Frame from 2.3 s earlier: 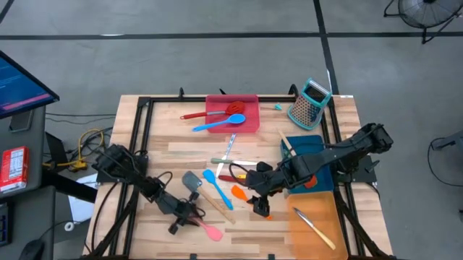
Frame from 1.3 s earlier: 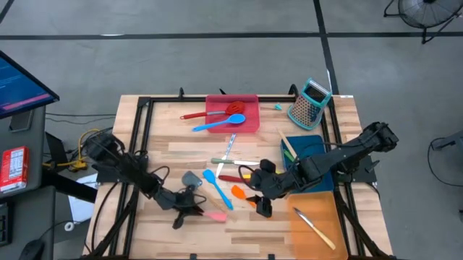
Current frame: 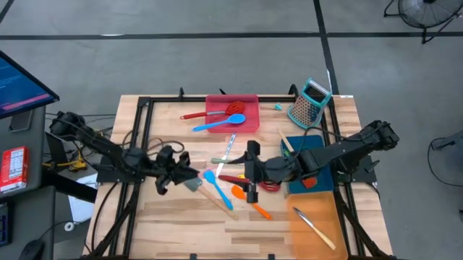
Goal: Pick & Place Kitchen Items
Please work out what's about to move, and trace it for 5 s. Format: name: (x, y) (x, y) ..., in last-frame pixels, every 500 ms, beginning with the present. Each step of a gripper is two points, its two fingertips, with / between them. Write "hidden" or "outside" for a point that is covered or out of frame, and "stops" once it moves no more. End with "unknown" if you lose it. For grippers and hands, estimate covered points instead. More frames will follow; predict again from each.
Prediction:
pink silicone spatula: (194, 177) (194, 163) (193, 159) (198, 155) (208, 153) (222, 145) (266, 129) (306, 135) (311, 151) (308, 157) (307, 161)
robot's left gripper: (199, 174)/(199, 174) (191, 165)/(191, 165) (190, 159)/(189, 160) (190, 158)/(189, 158) (210, 150)/(210, 150) (206, 141)/(206, 141) (201, 139)/(199, 141) (198, 146)/(196, 148) (198, 146)/(197, 148) (201, 148)/(199, 149) (208, 164)/(204, 169)
robot's right gripper: (227, 179)/(228, 163) (217, 166)/(218, 149) (216, 168)/(215, 149) (215, 162)/(215, 144) (212, 153)/(211, 138) (213, 138)/(213, 138) (264, 116)/(265, 116) (310, 132)/(310, 132) (304, 141)/(304, 141) (300, 150)/(301, 150) (292, 151)/(301, 145)

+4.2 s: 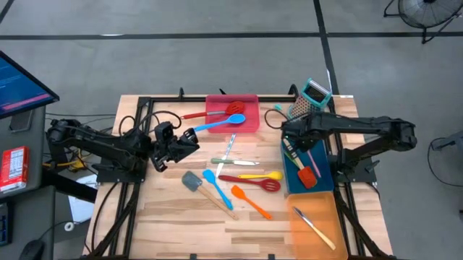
orange silicone spatula: (251, 202) (251, 202) (251, 202) (251, 202) (251, 202) (251, 202) (251, 202) (251, 202) (253, 199) (251, 197) (242, 190)
robot's left gripper: (199, 147)/(197, 148) (205, 152)/(202, 154) (210, 184)/(206, 190) (207, 186)/(204, 194) (206, 186)/(204, 193) (189, 152)/(187, 159) (165, 134)/(163, 140) (162, 132)/(159, 139) stops
robot's right gripper: (304, 146)/(304, 146) (299, 151)/(302, 149) (287, 148)/(297, 141) (284, 152)/(294, 145) (260, 174)/(268, 166) (255, 203)/(260, 193) (256, 210)/(263, 197) (257, 212)/(264, 200) (260, 207)/(262, 205) (258, 203)/(259, 202) (250, 197)/(251, 195)

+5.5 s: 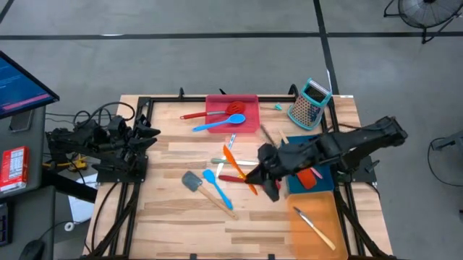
orange silicone spatula: (239, 170) (250, 149) (254, 134) (258, 119) (260, 115) (262, 118) (281, 131) (290, 143) (303, 148) (308, 155) (305, 159)
robot's right gripper: (246, 181)/(246, 179) (252, 167)/(251, 164) (279, 164)/(276, 161) (263, 138)/(262, 135) (261, 128)/(261, 127) (266, 130)/(267, 129) (285, 139)/(287, 138) (295, 151)/(296, 149) (306, 150)/(308, 149) (312, 162)/(314, 161) (309, 163)/(313, 161)

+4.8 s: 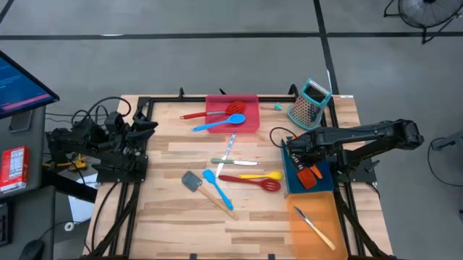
green-handled knife: (235, 162) (235, 162) (235, 162) (235, 162) (235, 162) (235, 162) (236, 161) (237, 160) (235, 159) (231, 157) (230, 145)
robot's left gripper: (159, 125)/(156, 131) (166, 131)/(164, 139) (198, 168)/(196, 177) (180, 156)/(176, 162) (164, 147)/(158, 154) stops
robot's right gripper: (310, 163)/(312, 162) (304, 166)/(312, 162) (283, 164)/(291, 160) (253, 172)/(258, 166) (232, 171)/(237, 162) (228, 168)/(231, 157) (233, 164)/(235, 154) (235, 160)/(235, 159) (234, 161)/(235, 160) (227, 156)/(227, 155) (225, 143)/(225, 141)

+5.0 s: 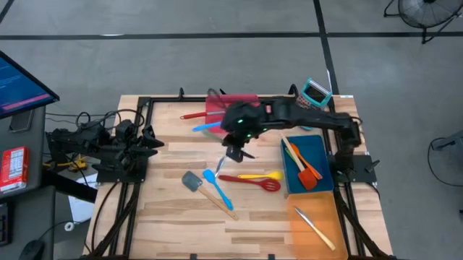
green-handled knife: (230, 145) (237, 134) (260, 133) (298, 159) (329, 177) (319, 100) (302, 58) (304, 49) (287, 74) (284, 140) (299, 193)
robot's left gripper: (164, 145)/(159, 152) (165, 144)/(159, 150) (164, 144)/(159, 150) (164, 144)/(159, 150) (164, 144)/(159, 150) (164, 141)/(159, 147) (164, 136)/(159, 142) stops
robot's right gripper: (225, 143)/(225, 141) (235, 134)/(235, 132) (261, 143)/(260, 140) (300, 161)/(297, 157) (327, 185)/(322, 181) (310, 115)/(308, 110) (297, 54)/(300, 52) (306, 46)/(310, 45) (291, 66)/(295, 64) (276, 136)/(279, 134) (296, 192)/(299, 190)

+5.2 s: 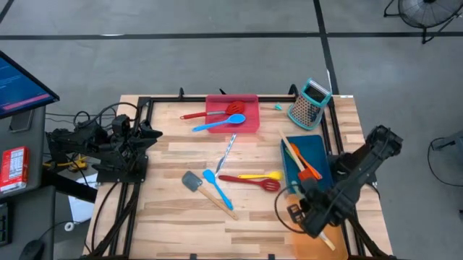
green-handled knife: (308, 209) (313, 222) (312, 224) stops
robot's left gripper: (163, 134)/(158, 140) (163, 134)/(158, 140) (163, 134)/(158, 140) (163, 135)/(158, 141) (163, 135)/(158, 141) (163, 135)/(158, 141) (163, 135)/(158, 141) (166, 137)/(161, 143) (193, 148)/(194, 155) (205, 159)/(209, 166) (202, 165)/(205, 171)
robot's right gripper: (304, 203)/(307, 202) (308, 214)/(310, 212) (309, 215)/(311, 214) (310, 219)/(312, 217) (307, 219)/(309, 218) (308, 218)/(310, 217) (307, 220)/(313, 217) (296, 225)/(304, 220) (288, 208)/(294, 205) (280, 194)/(286, 191) (261, 176)/(266, 173)

